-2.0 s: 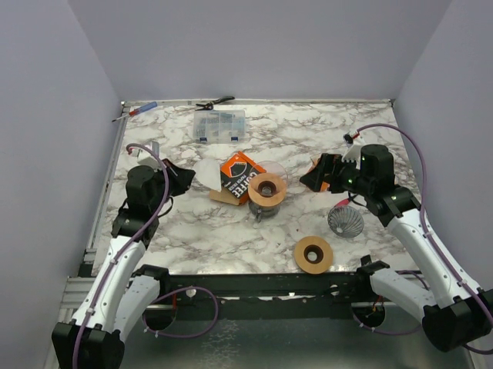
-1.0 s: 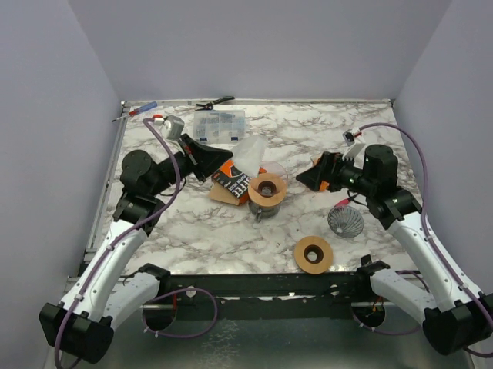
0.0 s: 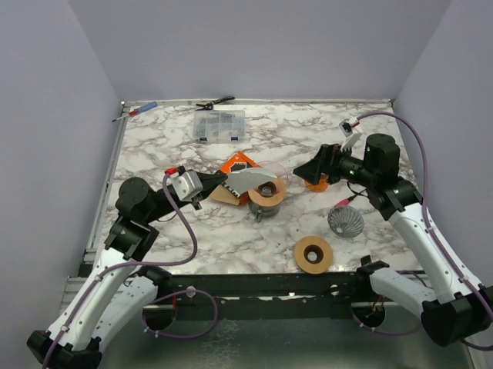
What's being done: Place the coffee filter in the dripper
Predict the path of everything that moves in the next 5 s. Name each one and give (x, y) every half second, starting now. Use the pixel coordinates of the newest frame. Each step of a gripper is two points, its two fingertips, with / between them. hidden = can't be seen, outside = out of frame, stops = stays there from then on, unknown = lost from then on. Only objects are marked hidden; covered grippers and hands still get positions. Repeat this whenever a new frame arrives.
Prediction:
white paper coffee filter: (250, 180) (249, 180) (254, 184) (255, 185) (256, 183) (257, 187) (257, 181) (260, 174) (268, 162) (271, 162) (276, 163)
left gripper: (228, 175)/(228, 178) (230, 176)/(230, 179) (234, 177)/(234, 179) (235, 177)/(235, 179) (236, 177)/(236, 179) (236, 178)/(236, 180) (237, 179)/(237, 181) (235, 162)/(240, 199) (219, 157)/(233, 192) (203, 160)/(227, 181) (206, 156)/(226, 174)
right gripper: (293, 171)/(314, 184) (289, 166)/(299, 179) (282, 158)/(272, 173) (270, 165)/(261, 181) (270, 169)/(261, 185) (272, 171)/(263, 187) (266, 171)/(262, 178) (267, 174)/(267, 176) (275, 163)/(275, 165) (278, 163)/(278, 165) (283, 164)/(283, 165)

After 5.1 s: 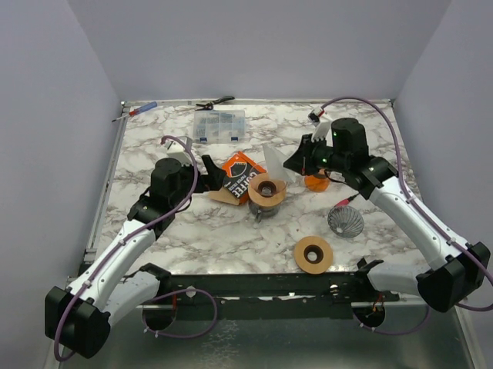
white paper coffee filter: (277, 163) (276, 169) (272, 174) (272, 175) (272, 177) (270, 179) stops
left gripper: (206, 155)/(226, 173) (206, 142)/(231, 162) (224, 144)/(252, 166) (235, 148)/(261, 171) (239, 149)/(262, 173) (241, 152)/(261, 176) (243, 154)/(259, 179) (243, 154)/(258, 179) (244, 154)/(256, 179) (245, 151)/(256, 176) (248, 151)/(259, 176)
right gripper: (283, 164)/(283, 165) (282, 168)/(282, 169) (276, 170)/(278, 174) (268, 174)/(274, 178) (266, 175)/(273, 179) (269, 175)/(275, 178) (273, 173)/(278, 176) (278, 172)/(281, 175) (283, 172)/(286, 175) (280, 174)/(287, 179) (271, 177)/(284, 183)

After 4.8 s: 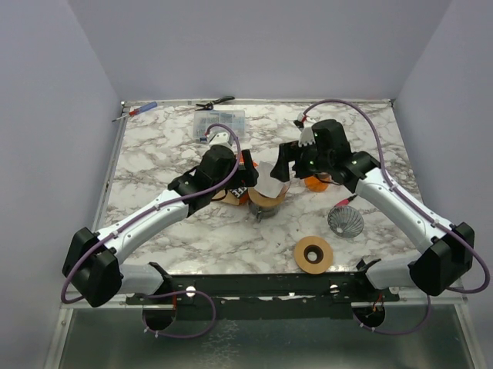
left gripper: (247, 150)/(258, 175) (249, 151)/(260, 178) (248, 154)/(257, 179) (247, 154)/(255, 179) (249, 153)/(256, 178) (252, 152)/(261, 178) (256, 157)/(261, 184) (255, 159)/(257, 187) (255, 158)/(258, 186) (255, 153)/(263, 180) (245, 146)/(261, 171)
right gripper: (270, 175)/(284, 182) (271, 180)/(283, 184) (275, 178)/(284, 182) (278, 181)/(286, 185) (274, 181)/(285, 185) (268, 181)/(281, 185) (267, 182)/(280, 184) (269, 182)/(281, 184) (270, 182)/(281, 184) (269, 178)/(285, 183) (279, 178)/(299, 184)

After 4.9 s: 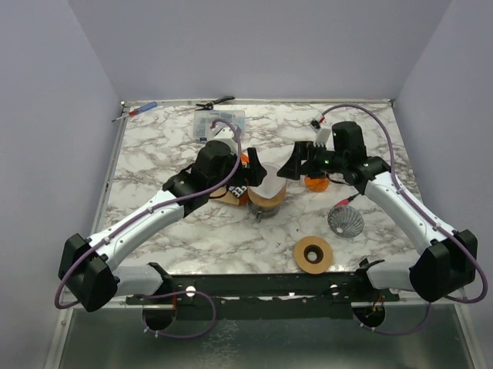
white paper coffee filter: (267, 181) (267, 181) (267, 181) (267, 181) (267, 181) (265, 180) (260, 177) (253, 172) (245, 167) (238, 164) (233, 161)
glass dripper with wooden collar: (267, 184) (267, 184) (267, 184) (267, 184) (267, 184) (265, 184) (260, 181) (253, 176) (246, 171) (239, 168) (233, 165)
grey glass server with handle: (264, 204) (264, 204) (264, 204) (264, 204) (264, 204) (262, 203) (258, 199) (252, 194) (245, 190) (238, 188) (233, 185)
orange and black coffee filter box: (237, 178) (237, 178) (237, 178) (237, 178) (237, 178) (235, 178) (231, 175) (226, 170) (221, 166) (214, 163) (209, 160)
ribbed glass cone: (345, 221) (345, 221) (345, 221) (345, 221) (346, 221) (348, 221) (341, 218) (334, 215) stops
left gripper: (253, 148)/(267, 173) (213, 140)/(238, 162) (203, 138)/(227, 163) (203, 146)/(216, 171) (204, 154)/(213, 180) (202, 155)/(211, 181) (201, 155)/(210, 180) (199, 154)/(209, 179) (196, 153)/(206, 179) (193, 152)/(204, 178) (189, 151)/(202, 177)
right gripper: (277, 174)/(297, 180) (287, 193)/(309, 201) (287, 219)/(307, 222) (282, 220)/(299, 223) (279, 213)/(294, 218) (273, 211)/(289, 216) (267, 208)/(283, 213) (261, 203)/(277, 207) (255, 199)/(271, 202) (250, 194)/(266, 197) (250, 187)/(264, 191)

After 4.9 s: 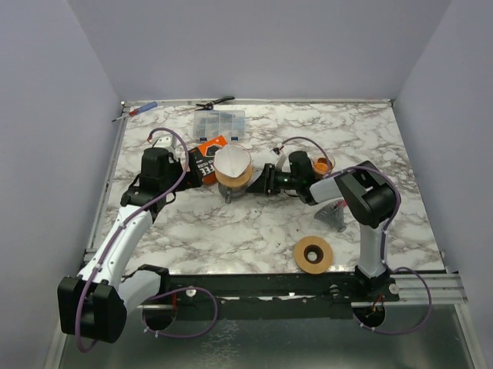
orange glass carafe: (318, 175) (318, 175) (318, 175) (319, 176) (311, 180) (296, 184) (290, 185) stops
left gripper: (190, 151)/(202, 178) (189, 151)/(201, 177) (188, 151)/(200, 176) (188, 151)/(200, 176) (188, 151)/(200, 176) (188, 151)/(200, 176) (184, 151)/(203, 173) (230, 171)/(248, 195) (267, 193)/(297, 218) (279, 206)/(317, 237) (290, 217)/(321, 250)
right gripper: (246, 190)/(261, 193) (263, 178)/(275, 185) (285, 168)/(294, 177) (302, 167)/(307, 174) (291, 174)/(301, 178) (277, 177)/(292, 179) (275, 173)/(293, 177) (291, 166)/(310, 173) (308, 168)/(330, 177) (316, 172)/(338, 183) (318, 175)/(340, 185)

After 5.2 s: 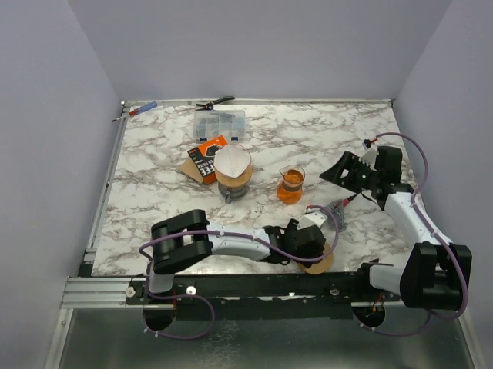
wooden ring: (313, 254) (313, 258) (314, 244) (294, 221) (272, 203) (267, 199) (267, 199) (269, 201) (269, 198) (282, 187) (294, 174)
left gripper: (293, 221)/(320, 252) (300, 241)/(310, 254) (301, 233)/(310, 245) (283, 213)/(288, 222) (261, 198)/(264, 205) (256, 194)/(259, 201) (256, 187)/(261, 201) (260, 170)/(273, 196) (252, 138)/(269, 158) (218, 113)/(230, 135) (183, 124)/(195, 154)
right gripper: (320, 176)/(340, 185) (320, 176)/(340, 185) (321, 166)/(341, 176) (308, 172)/(325, 181) (287, 182)/(298, 189) (276, 196)/(282, 200) (275, 197)/(277, 199) (277, 198)/(278, 200) (277, 194)/(279, 197) (289, 184)/(291, 186) (302, 172)/(303, 174)

